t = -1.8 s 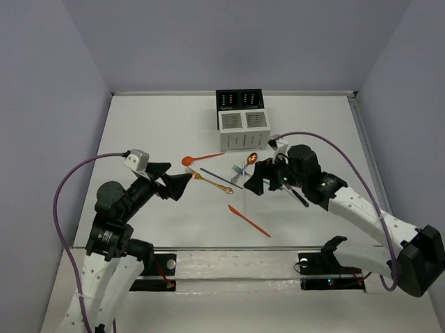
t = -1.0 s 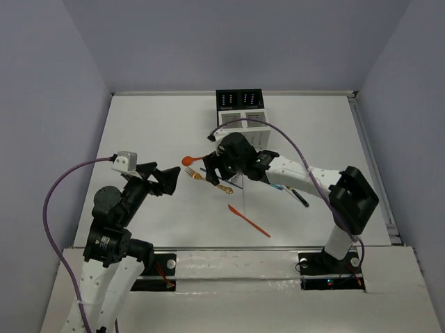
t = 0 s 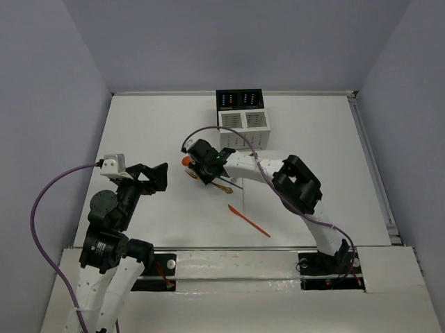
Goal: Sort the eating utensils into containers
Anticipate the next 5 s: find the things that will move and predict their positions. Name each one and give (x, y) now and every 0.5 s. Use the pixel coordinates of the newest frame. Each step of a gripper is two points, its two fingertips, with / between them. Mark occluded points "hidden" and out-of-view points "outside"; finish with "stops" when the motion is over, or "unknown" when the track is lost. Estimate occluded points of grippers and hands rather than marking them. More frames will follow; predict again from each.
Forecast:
gold fork: (209, 180) (204, 158) (213, 120) (227, 76) (225, 87) (220, 99) stops
right gripper: (201, 177)/(206, 183) (199, 154)/(204, 159) (211, 117)/(215, 120) (226, 76)/(230, 77) (223, 85)/(227, 85) (222, 86)/(232, 85) (253, 139)/(261, 143) (260, 168)/(268, 172) (249, 170)/(258, 174) (244, 170)/(252, 175) (246, 172)/(251, 179)

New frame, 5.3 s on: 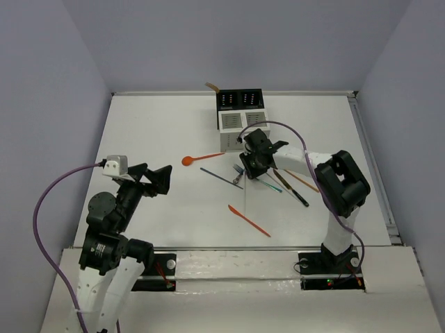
iridescent teal fork: (257, 178) (260, 189) (264, 199) (272, 197) (261, 157) (236, 94) (231, 71) (232, 84) (228, 93) (223, 95) (223, 95)
shiny copper spoon: (245, 168) hidden hidden (255, 171) stops
white chopstick: (245, 194) (245, 199) (239, 207) (235, 212) stops
right gripper: (248, 173)/(252, 179) (252, 182)/(256, 186) (256, 191)/(260, 194) (263, 189)/(267, 191) (255, 150)/(259, 152) (233, 92)/(237, 94) (229, 76)/(233, 77) (228, 83)/(235, 84) (234, 85)/(242, 89) (256, 129)/(263, 139) (257, 163)/(265, 169)

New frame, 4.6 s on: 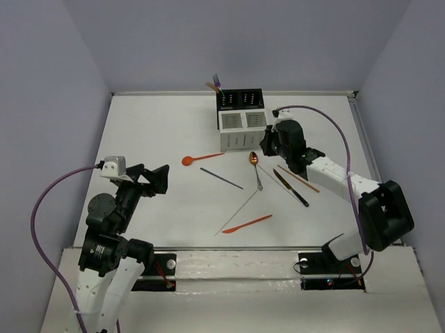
shiny copper spoon: (256, 171) (256, 171) (256, 171) (256, 171) (252, 138) (247, 97) (252, 75) (254, 87) (255, 98) stops
right gripper: (261, 146)/(268, 155) (256, 168)/(264, 172) (253, 174)/(262, 175) (254, 172)/(259, 173) (250, 140)/(254, 141) (246, 101)/(250, 101) (250, 80)/(254, 81) (252, 86)/(258, 88) (230, 101)/(241, 106) (192, 136)/(207, 145) (190, 151)/(203, 160)

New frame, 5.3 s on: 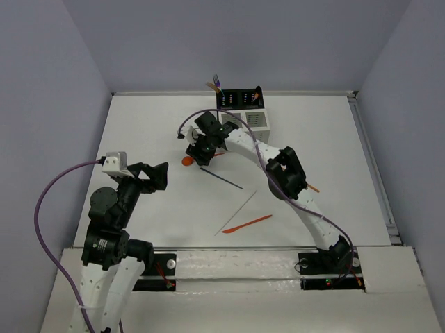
orange plastic spoon: (202, 158) (202, 158) (200, 157) (197, 143) (218, 73) (229, 76) (240, 80) (244, 85) (243, 92) stops
right gripper: (191, 155)/(202, 165) (191, 155)/(200, 162) (192, 155)/(197, 159) (191, 139)/(195, 144) (212, 65)/(216, 70) (224, 68)/(228, 72) (236, 72)/(241, 75) (241, 78)/(246, 82) (251, 79)/(257, 92) (258, 97)/(266, 115) (250, 154)/(258, 165)

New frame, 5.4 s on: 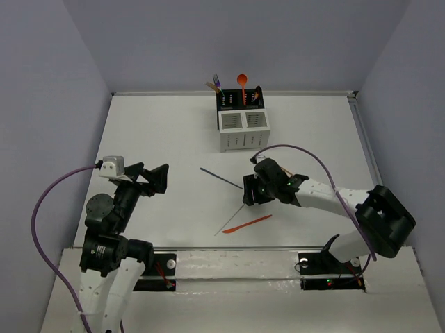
white chopstick: (236, 213) (234, 213) (232, 212) (231, 211) (238, 208) (236, 183) (254, 122) (263, 90) (261, 100) (264, 110) (264, 110)
dark blue chopstick: (221, 178) (221, 178) (220, 178) (214, 175) stops
orange plastic knife: (247, 224) (247, 224) (247, 224) (248, 221) (254, 214) stops
right gripper: (244, 199)/(251, 205) (239, 198)/(246, 204) (234, 198)/(240, 201) (230, 195)/(235, 197) (229, 193)/(234, 194) (230, 169)/(234, 170) (250, 117)/(254, 118) (260, 90)/(265, 91) (255, 95)/(262, 99) (252, 86)/(260, 98) (208, 123)/(220, 140)

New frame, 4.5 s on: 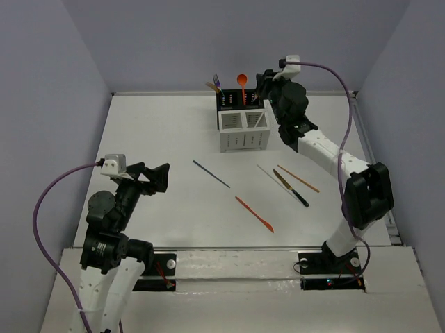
dark blue chopstick: (211, 174) (211, 174) (211, 174) (213, 163) (218, 136) (244, 84) (254, 96) (258, 107) (260, 117) stops
right gripper: (257, 83)/(264, 94) (209, 121)/(221, 138) (187, 151)/(201, 167) (196, 151)/(202, 157) (207, 118)/(211, 122) (241, 66)/(245, 71) (254, 80)/(257, 84) (258, 93)/(265, 101) (271, 96)/(278, 111) (286, 165)/(293, 171) (270, 174)/(281, 176)

